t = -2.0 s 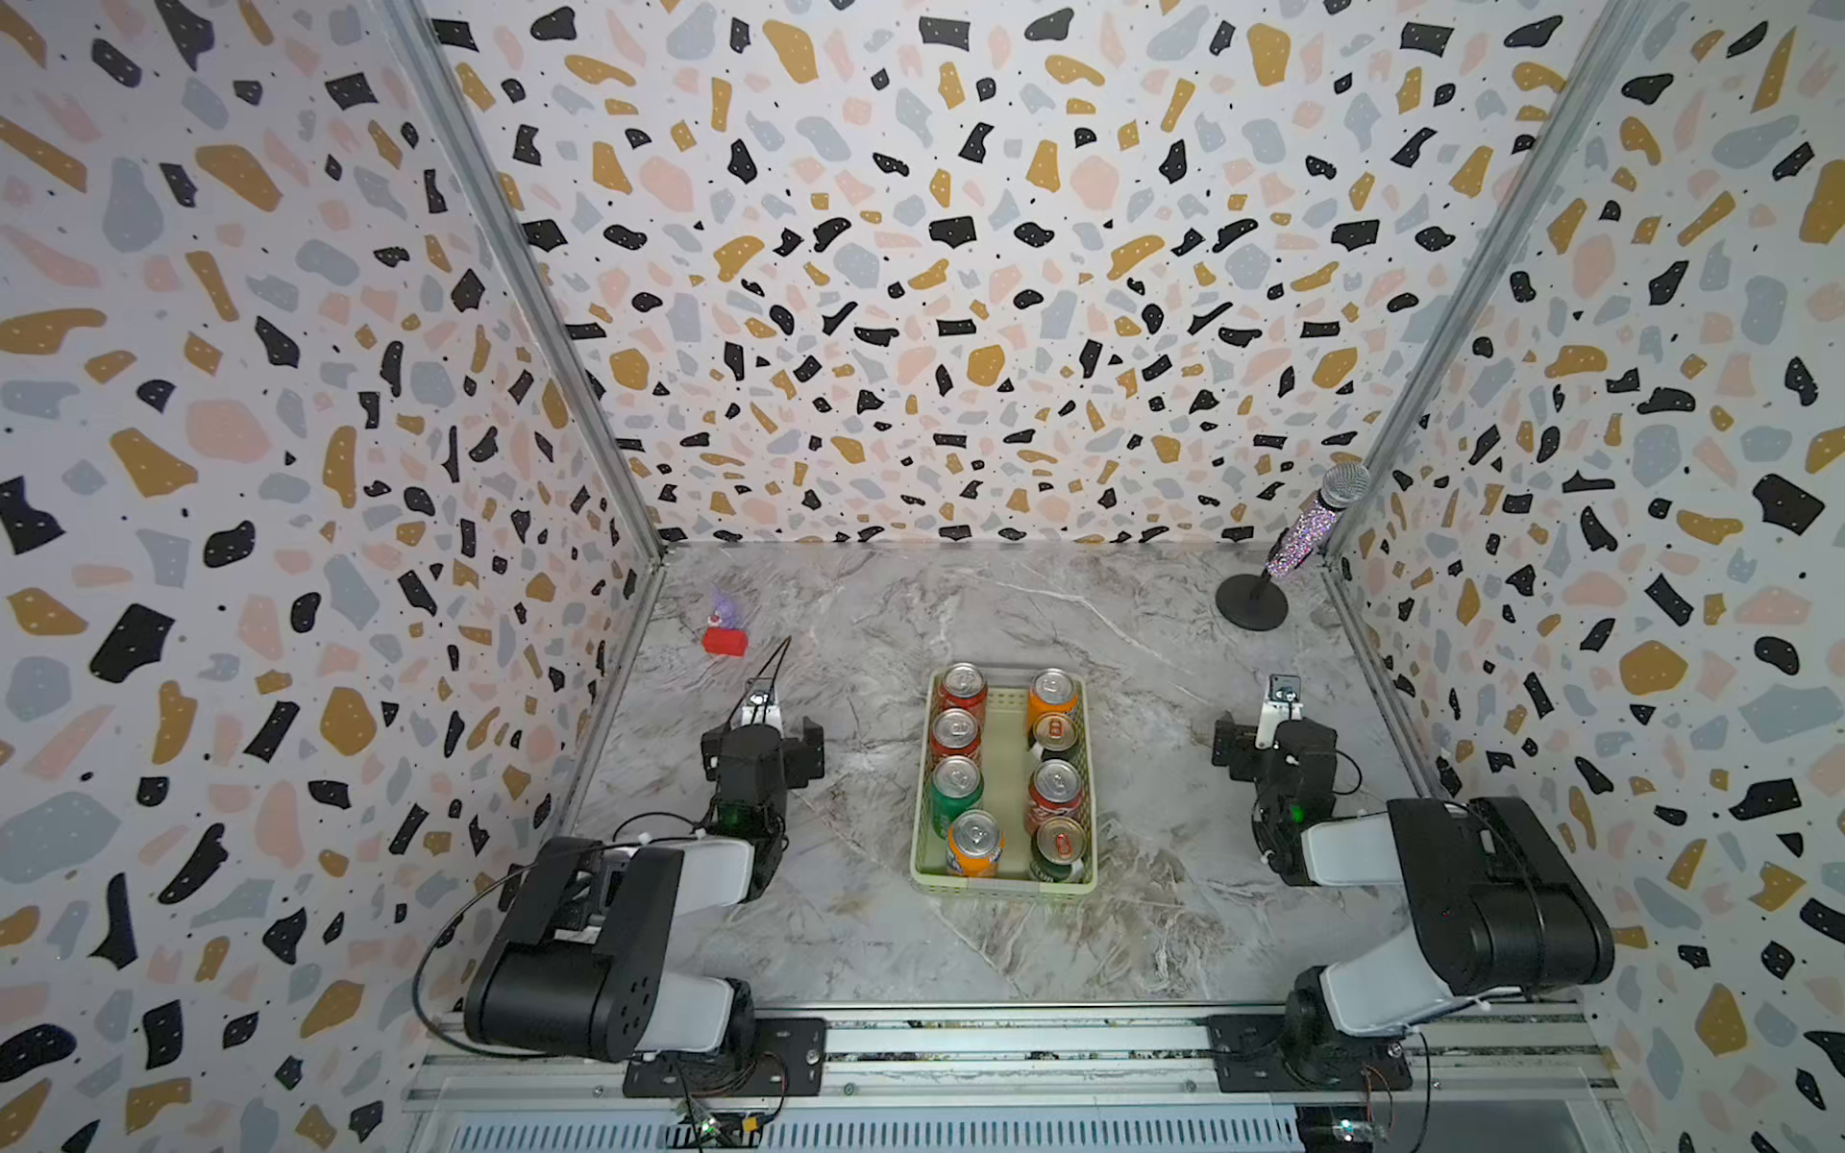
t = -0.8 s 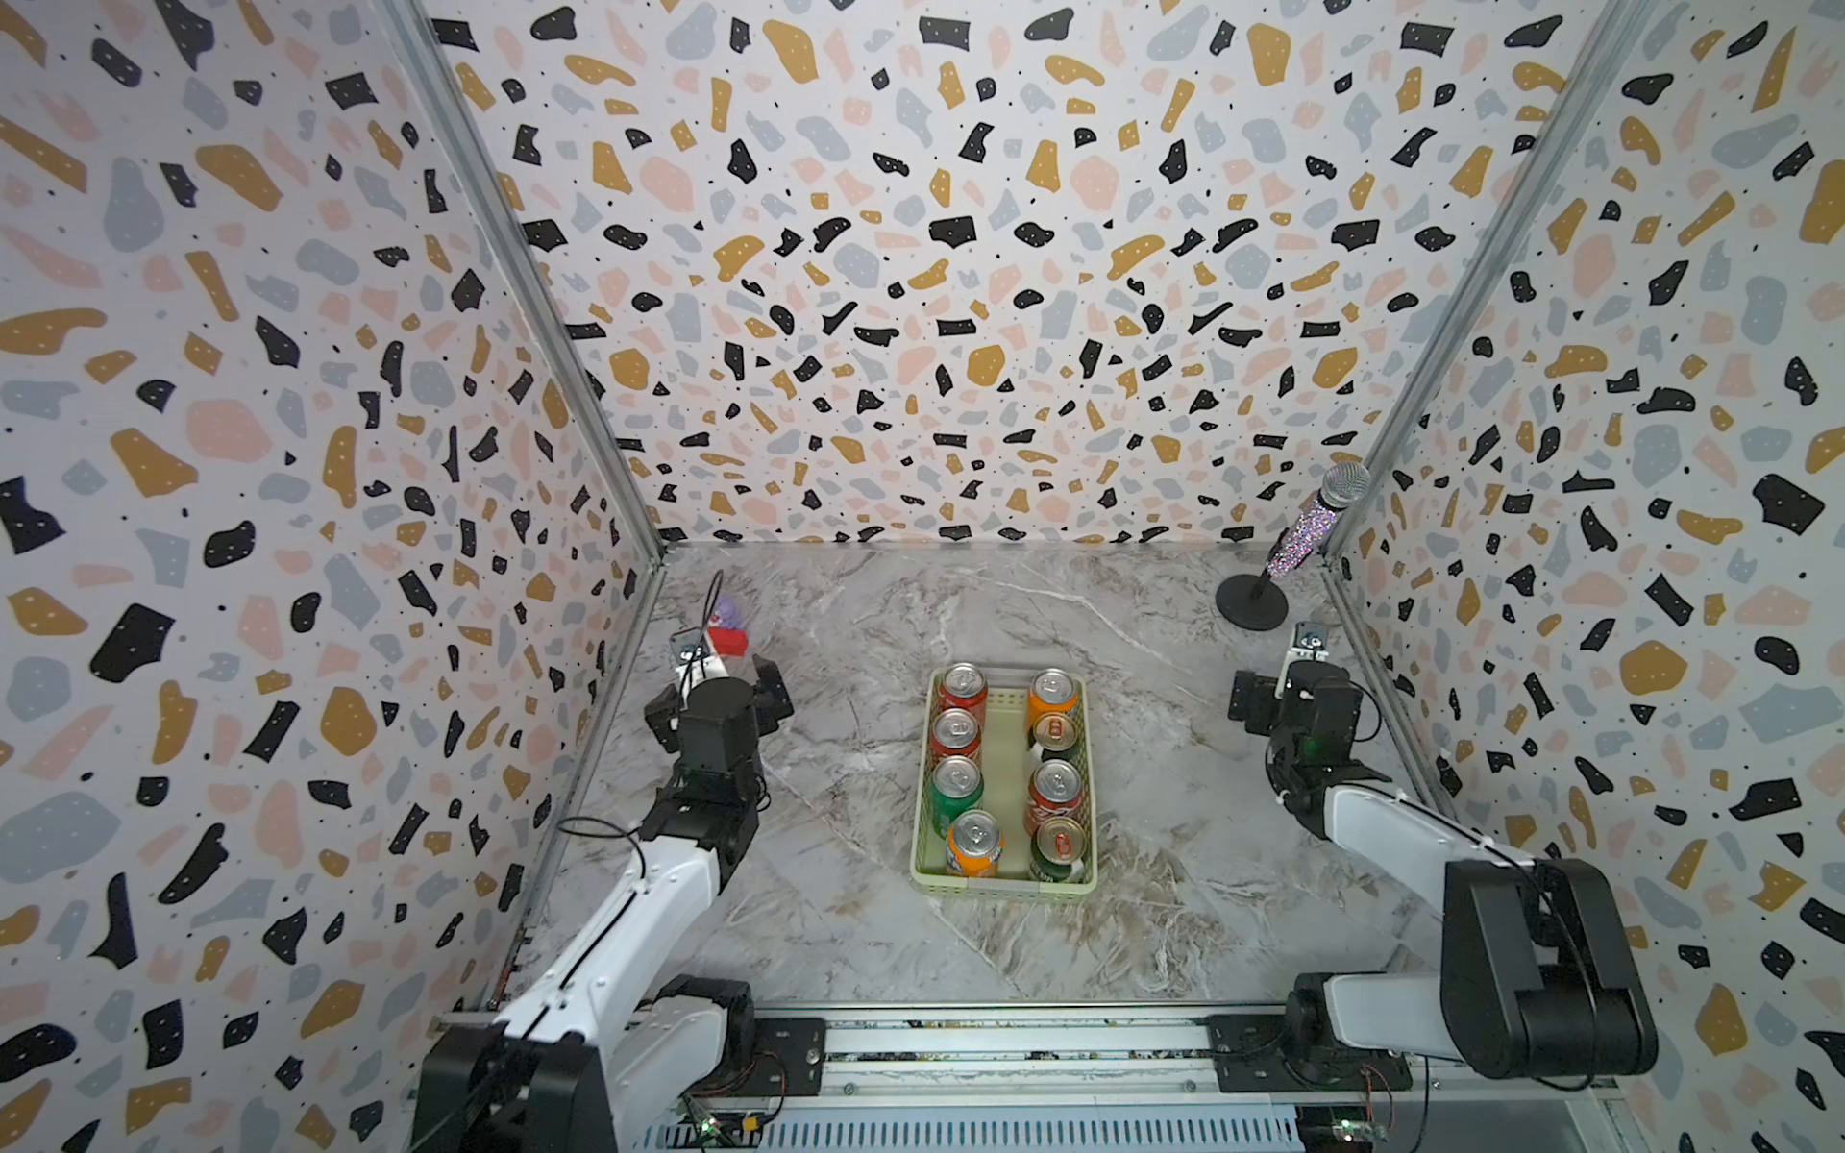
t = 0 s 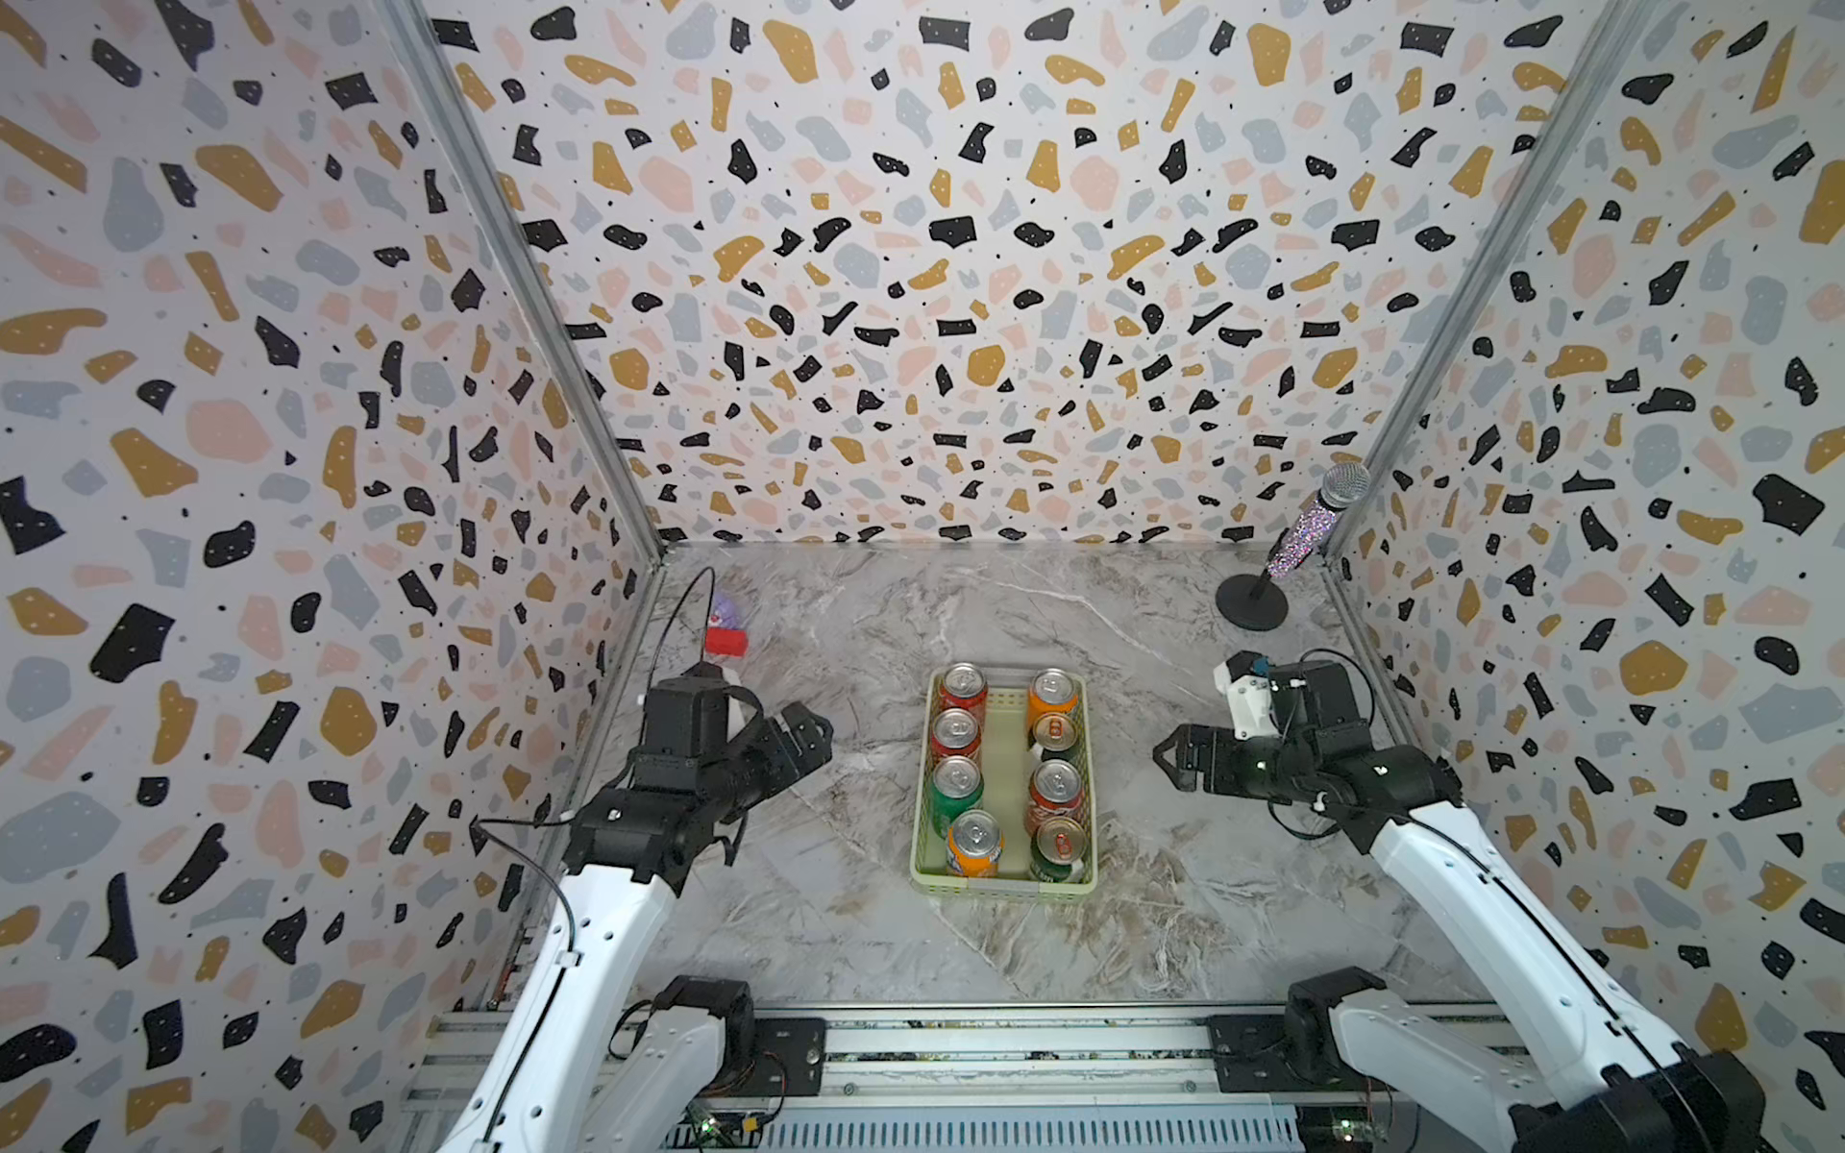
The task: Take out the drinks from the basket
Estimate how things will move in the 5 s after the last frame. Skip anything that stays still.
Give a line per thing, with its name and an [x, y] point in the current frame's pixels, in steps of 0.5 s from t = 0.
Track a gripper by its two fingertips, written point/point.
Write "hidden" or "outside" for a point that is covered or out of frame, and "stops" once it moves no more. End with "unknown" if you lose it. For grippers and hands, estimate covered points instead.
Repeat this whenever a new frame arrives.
left gripper: [799, 706]/[830, 752] [848, 732]/[868, 778] [866, 731]/[882, 776] [863, 734]/[881, 777] [859, 738]/[879, 778] [859, 747]/[877, 790] [868, 749]/[883, 793] stops
right gripper: [1170, 732]/[1162, 773] [1136, 773]/[1142, 822] [1063, 808]/[1075, 857] [1045, 821]/[1058, 866] [1026, 833]/[1041, 876] [1024, 840]/[1041, 883] [1036, 831]/[1053, 876] [1056, 822]/[1074, 869] [1077, 819]/[1095, 865] [1098, 816]/[1116, 862] [1097, 823]/[1112, 869]

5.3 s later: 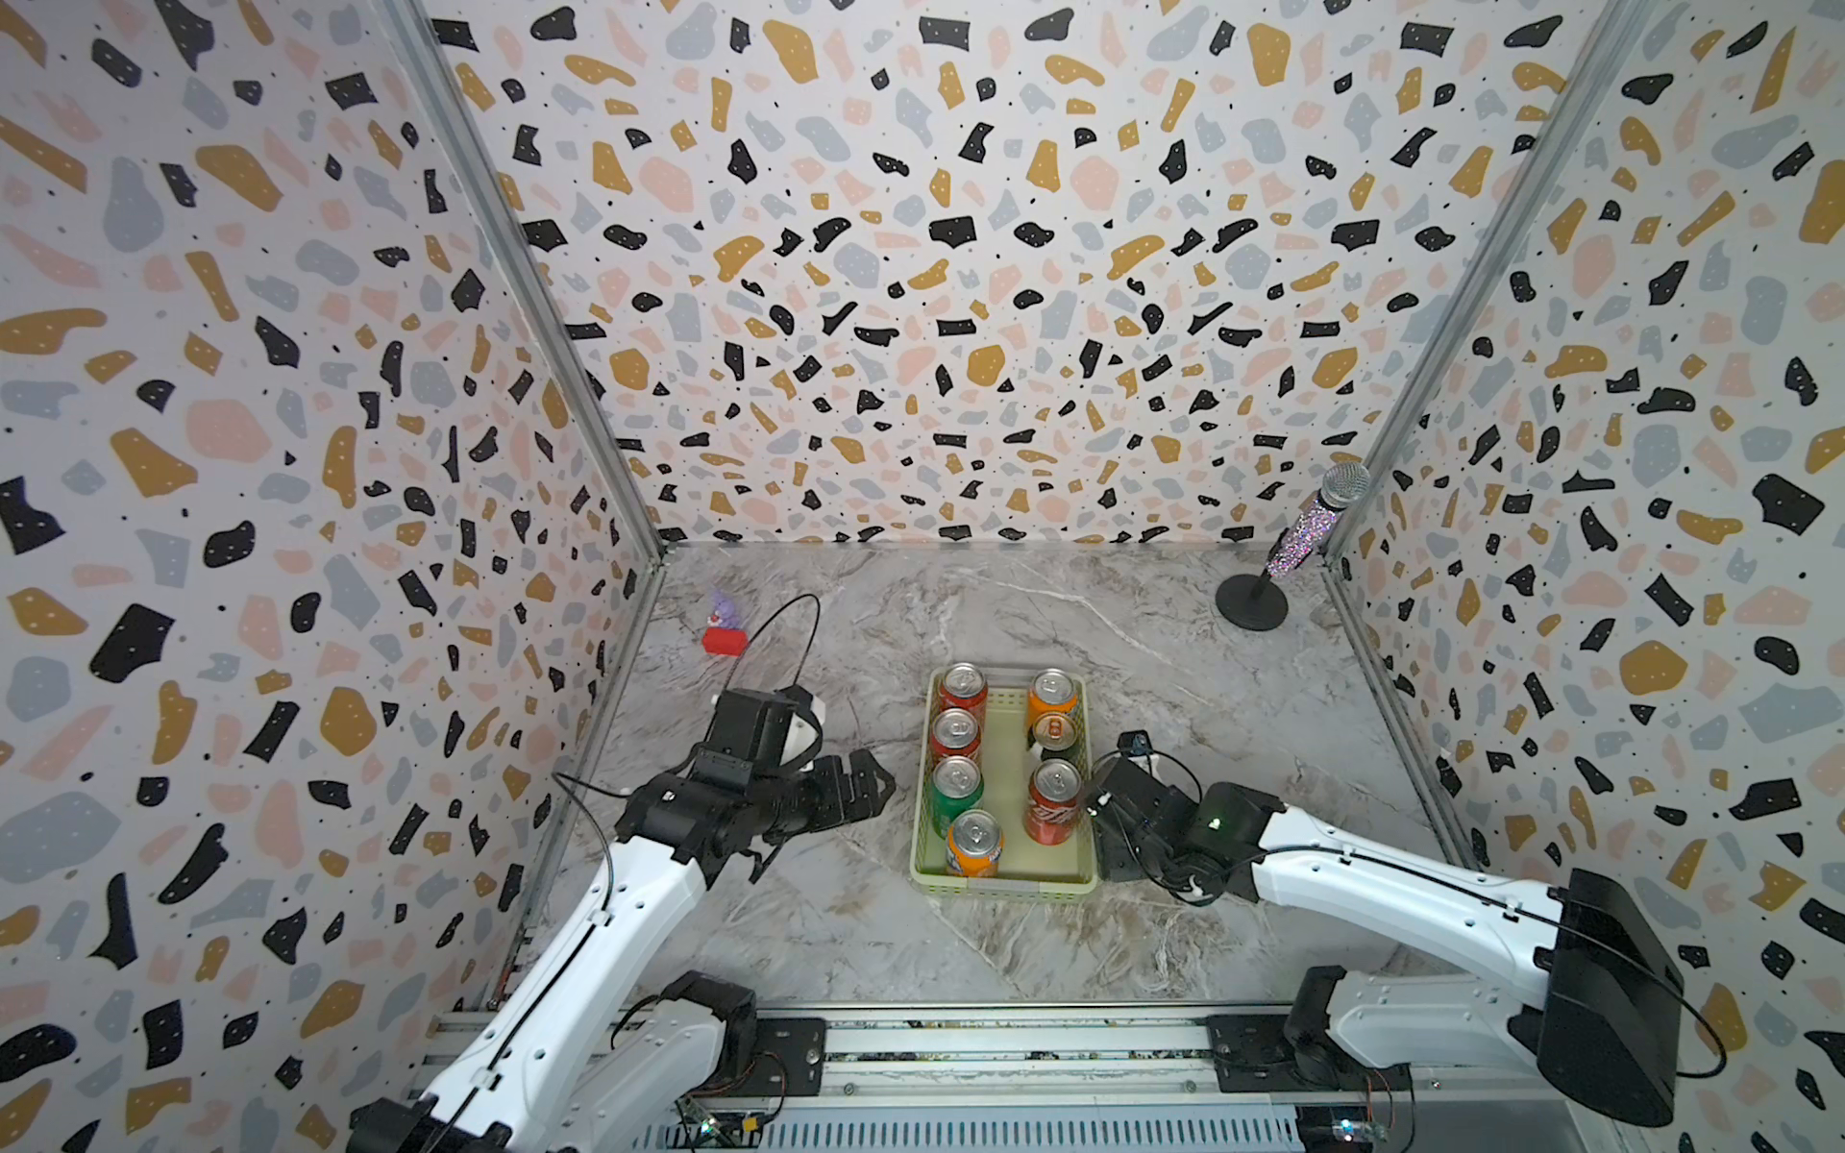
red soda can: [1055, 798] [1055, 798] [1055, 798] [1055, 798] [1054, 801] [1052, 804] [1052, 805] [1056, 801] [1078, 777] [1116, 756] [1130, 761]
right gripper: [1096, 827]/[1110, 873] [1093, 820]/[1102, 876] [1064, 788]/[1077, 847] [1032, 767]/[1050, 826] [1011, 769]/[1031, 824] [1005, 774]/[1025, 824] [1005, 775]/[1025, 824] [1019, 771]/[1038, 820] [1052, 753]/[1069, 804] [1091, 730]/[1105, 785] [1104, 725]/[1116, 779]

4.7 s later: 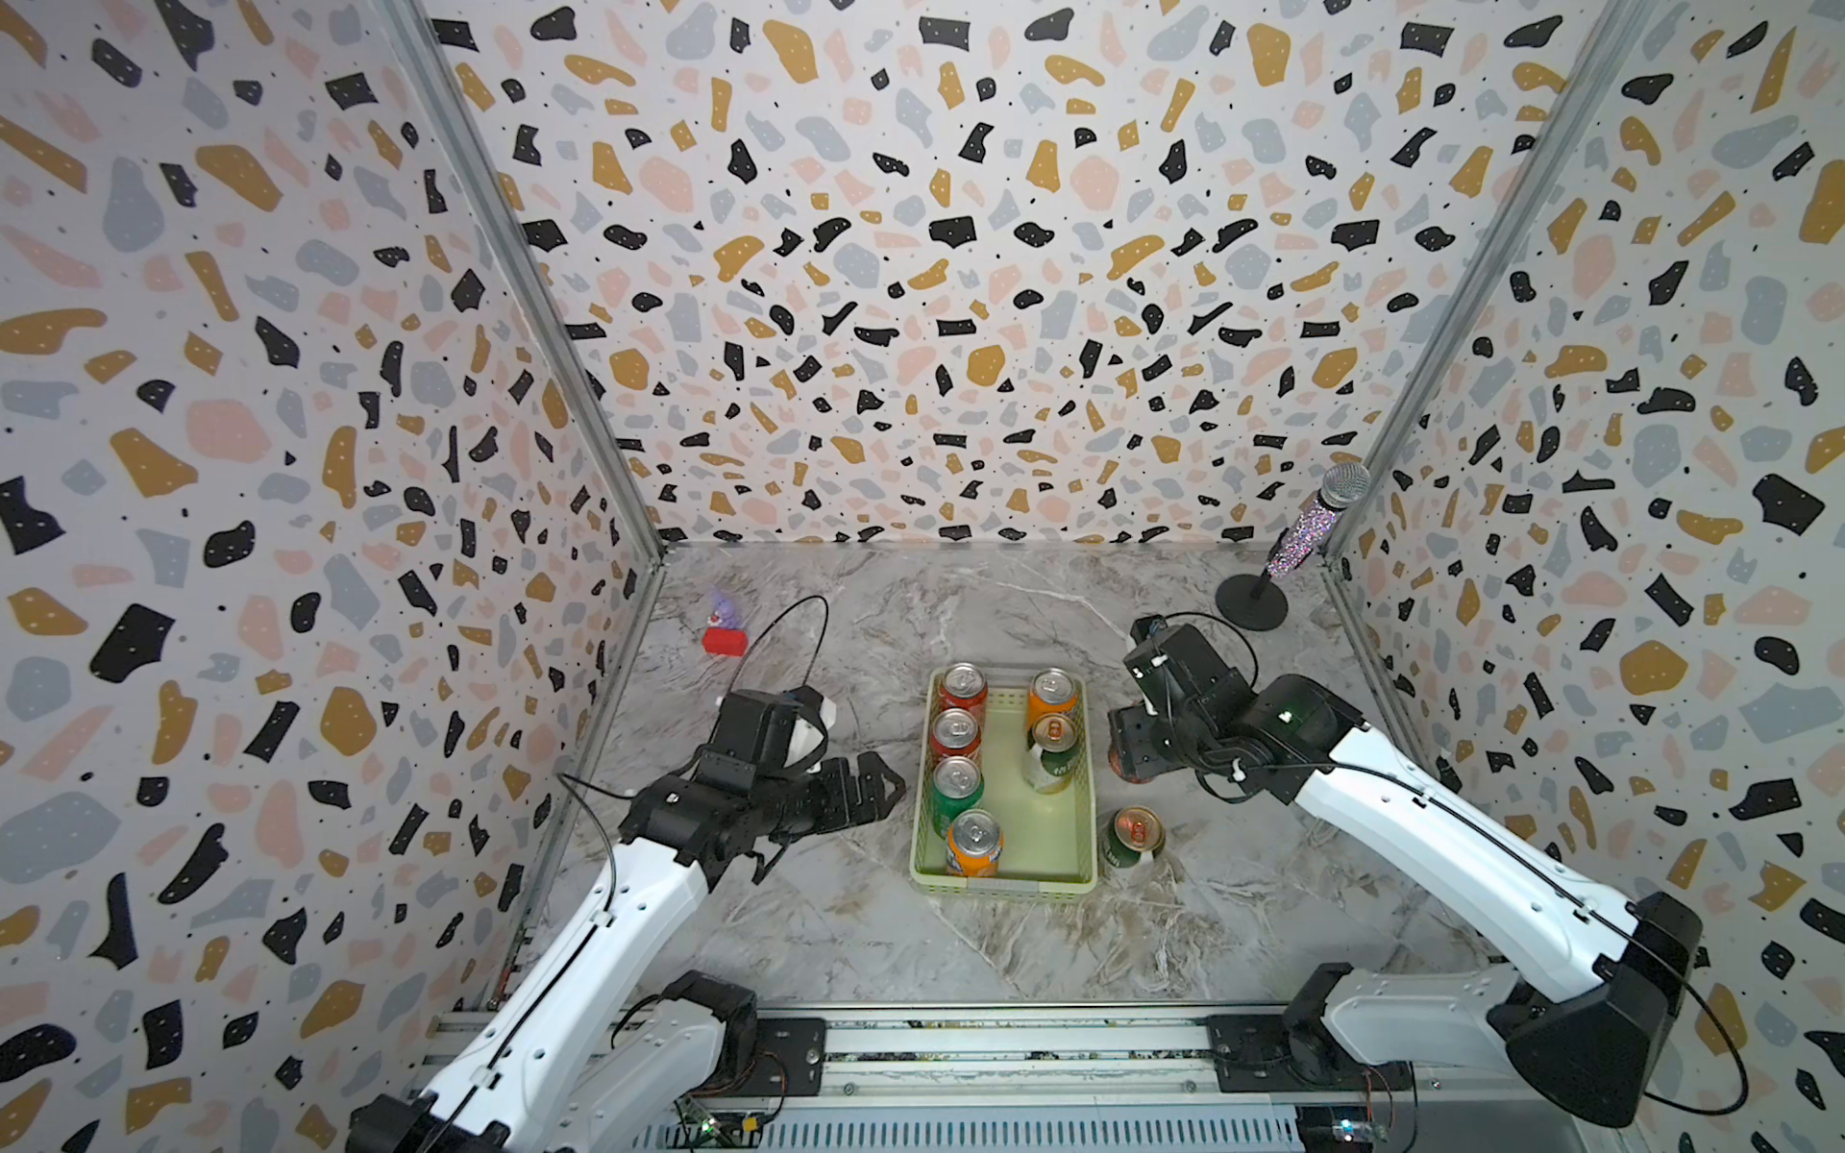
red soda can: [1136, 749] [1126, 769] [1120, 783] [1120, 787] [1124, 787] hidden hidden hidden [1136, 793] stops
right gripper: [1110, 718]/[1121, 775] [1099, 732]/[1111, 784] [1090, 745]/[1101, 797] [1089, 749]/[1100, 801] [1098, 747]/[1107, 799] [1098, 753]/[1107, 802] [1093, 761]/[1104, 810] [1093, 756]/[1104, 810] [1117, 736]/[1126, 797] [1076, 712]/[1084, 768] [1025, 722]/[1038, 779]

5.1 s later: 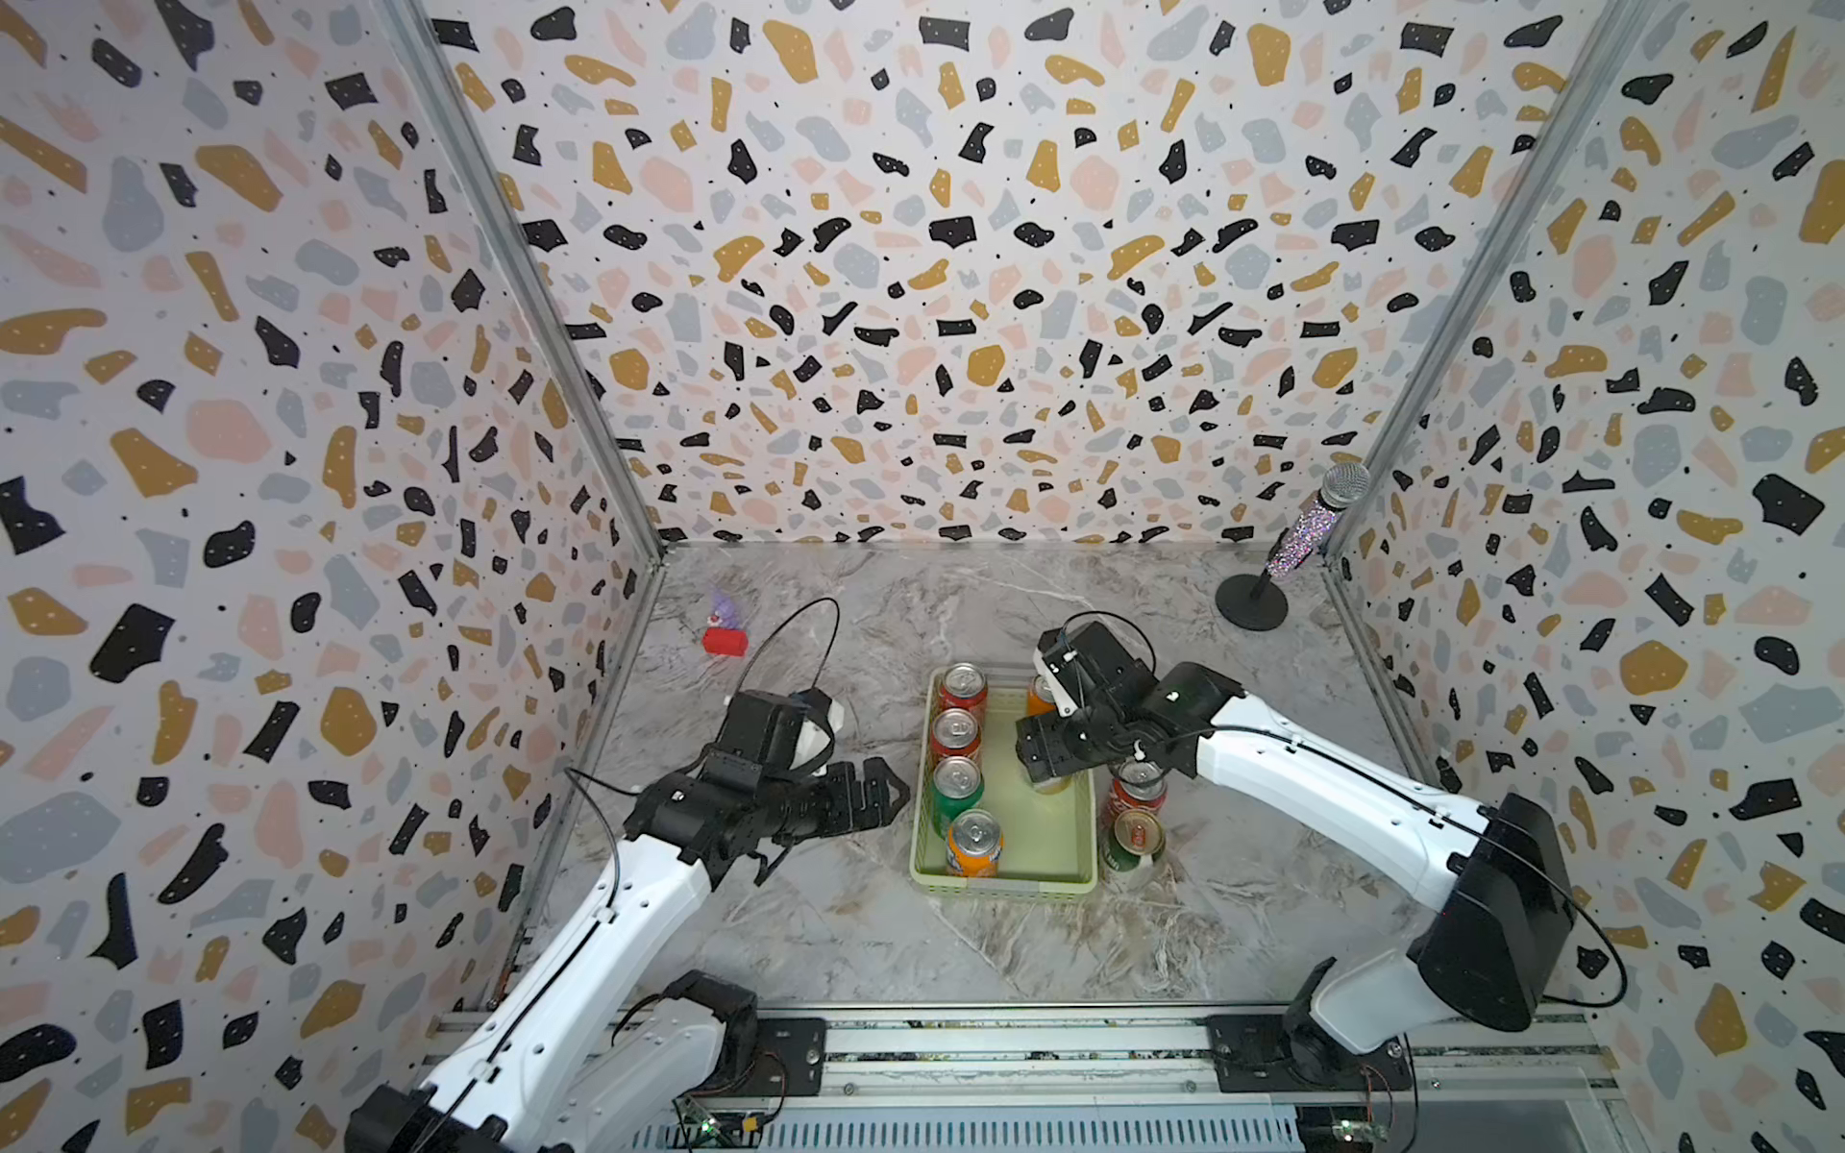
green and white can: [1052, 752] [1052, 752] [1046, 752] [1044, 752] [1048, 755] [1056, 743] [1104, 689] [1130, 683] [1121, 718] stops
right gripper: [1018, 724]/[1032, 781] [1017, 720]/[1031, 775] [1006, 718]/[1020, 770] [1004, 724]/[1021, 773] [1012, 724]/[1029, 775] [1024, 711]/[1042, 763] [1075, 654]/[1090, 709] [1107, 649]/[1116, 700] [1093, 677]/[1104, 726] [1090, 695]/[1102, 744] [1086, 700]/[1098, 747]

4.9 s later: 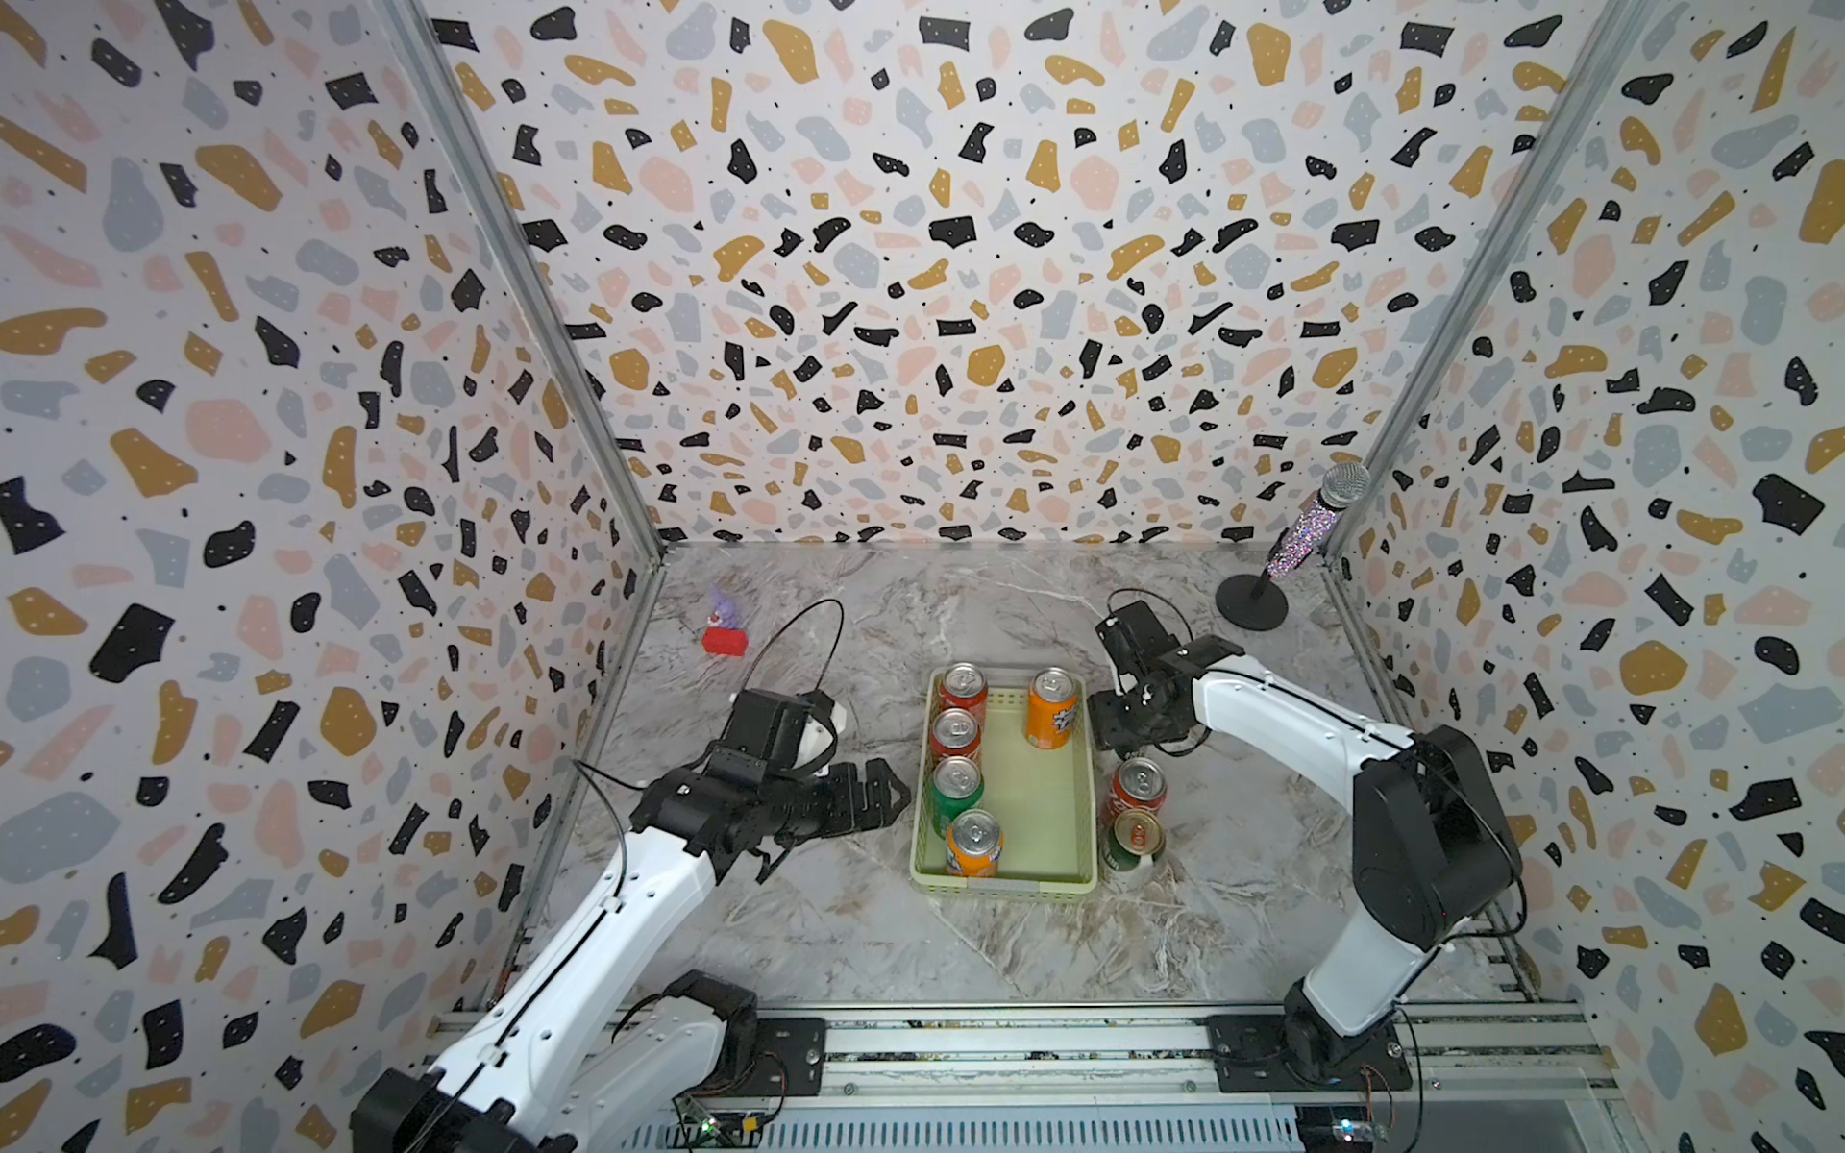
orange soda can: [1052, 706] [1052, 706] [1052, 706] [1052, 706] [1052, 706] [1052, 706] [1052, 706] [1046, 706] [1046, 705] [1050, 684] [1105, 652]
right gripper: [1087, 700]/[1098, 747] [1086, 698]/[1097, 747] [1094, 685]/[1103, 736] [1096, 653]/[1102, 703] [1049, 646]/[1058, 695] [1018, 651]/[1032, 703] [1012, 669]/[1026, 718] [1009, 669]/[1023, 718] [1012, 667]/[1027, 716] [1021, 646]/[1036, 695] [1078, 613]/[1091, 664]

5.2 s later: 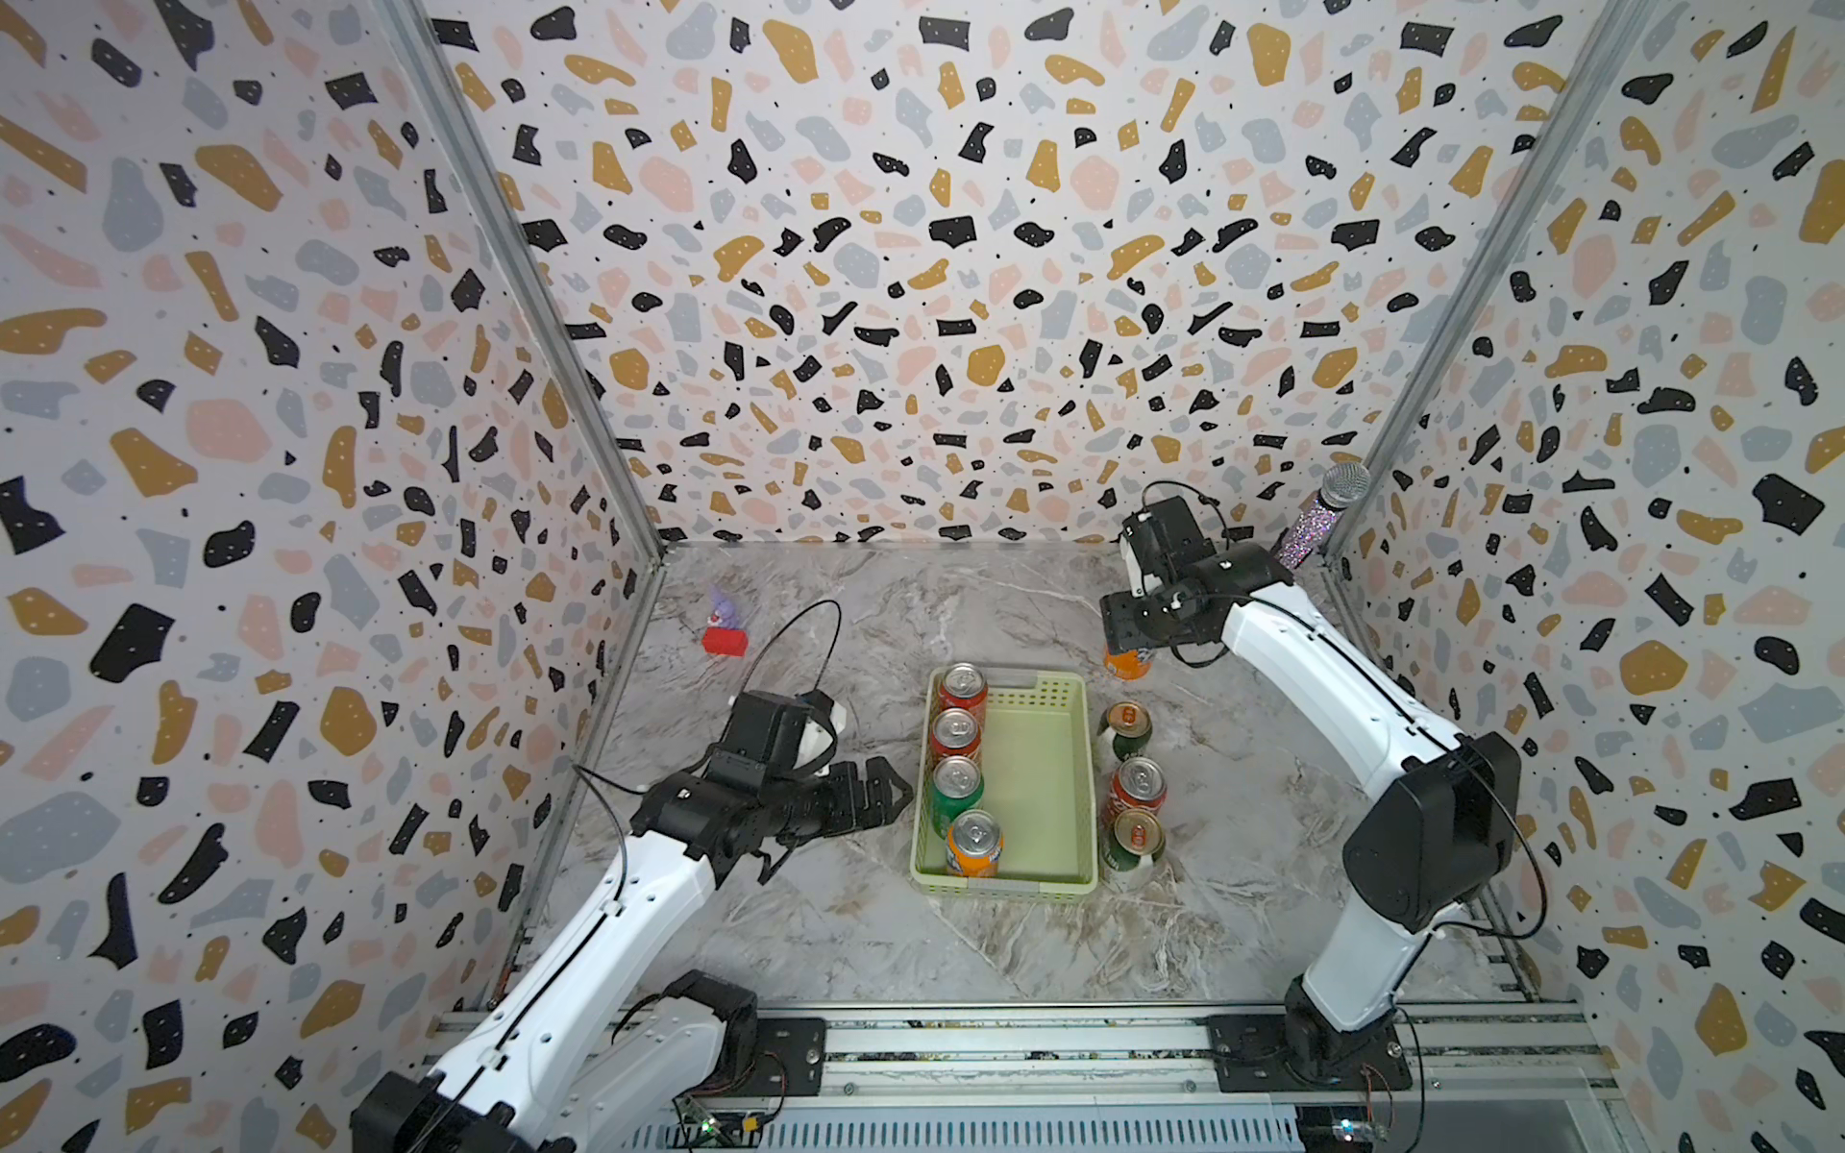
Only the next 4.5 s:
orange soda can: [1127, 640] [1110, 680] [1109, 688] [1107, 696] [1109, 698] [1113, 700] [1113, 700] [1113, 700] hidden [1113, 700]
left gripper: [891, 761]/[908, 804] [891, 761]/[908, 804] [891, 761]/[908, 804] [891, 761]/[908, 804] [891, 761]/[908, 804] [891, 761]/[908, 804] [889, 762]/[907, 805] [883, 759]/[899, 803] [860, 743]/[874, 791] [824, 735]/[840, 785]
right gripper: [1101, 600]/[1113, 651] [1087, 643]/[1096, 689] [1084, 649]/[1094, 695] [1084, 659]/[1093, 705] [1082, 659]/[1092, 705] [1081, 652]/[1090, 700] [1091, 635]/[1097, 687] [1093, 653]/[1101, 704] [1044, 728]/[1062, 779] [982, 785]/[1008, 838]

